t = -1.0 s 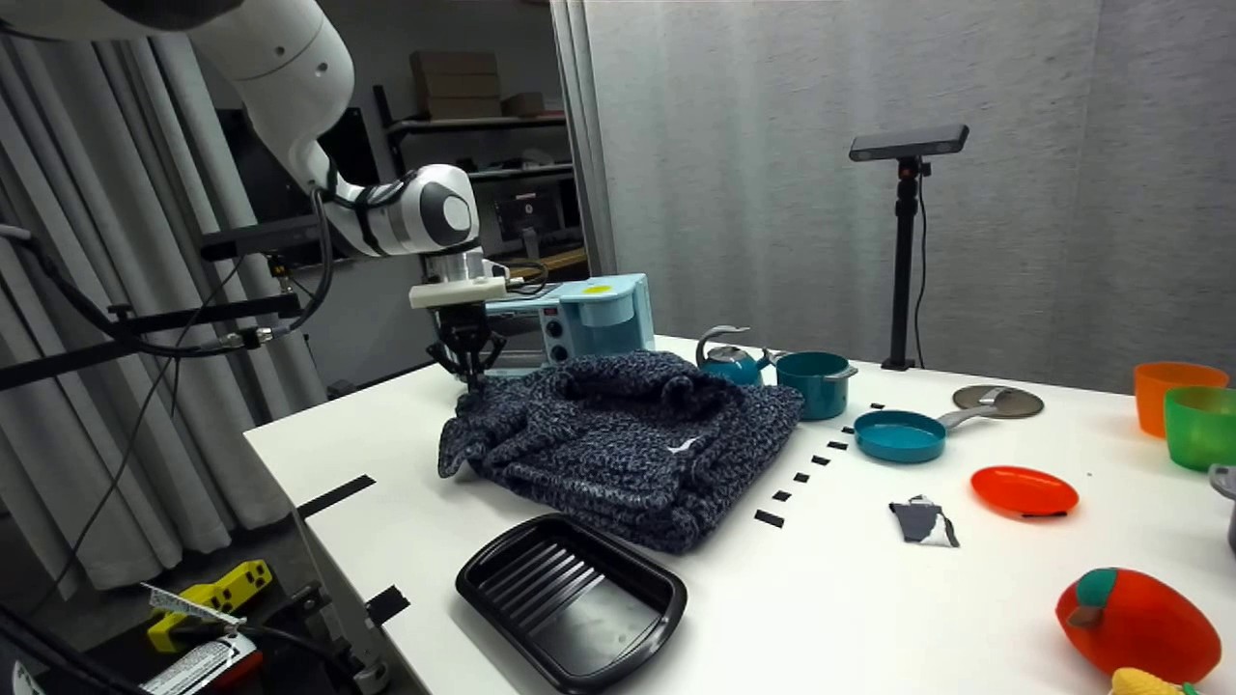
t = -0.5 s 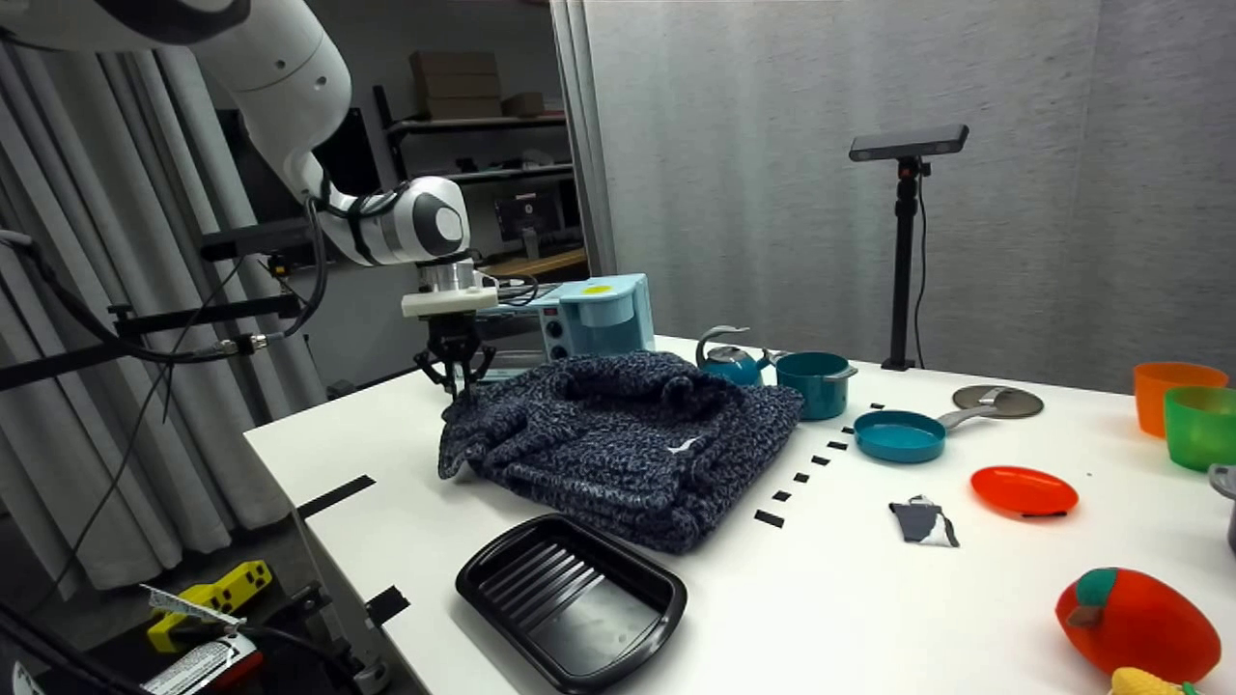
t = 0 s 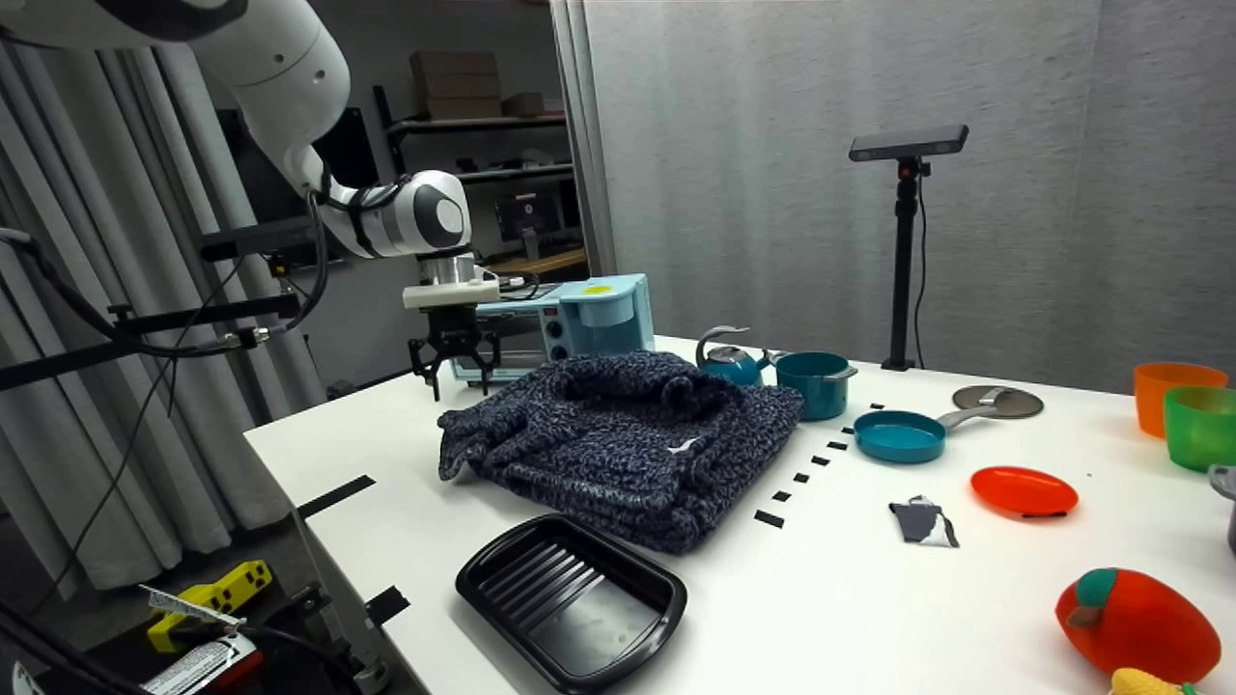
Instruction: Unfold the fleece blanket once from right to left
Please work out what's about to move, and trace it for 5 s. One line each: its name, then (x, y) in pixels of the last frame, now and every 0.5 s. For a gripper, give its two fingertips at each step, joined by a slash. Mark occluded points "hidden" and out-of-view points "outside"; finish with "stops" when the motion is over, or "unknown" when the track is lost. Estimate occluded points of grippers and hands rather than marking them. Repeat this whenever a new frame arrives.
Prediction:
gripper: (485, 393)/(443, 399) (510, 373)/(458, 384) (560, 376)/(510, 392) (574, 395)/(536, 406) (601, 394)/(592, 396) (671, 382)/(669, 383) (697, 413)/(677, 418) (707, 413)/(655, 423) (702, 376)/(647, 388) (666, 328)/(613, 342) (622, 326)/(571, 336)

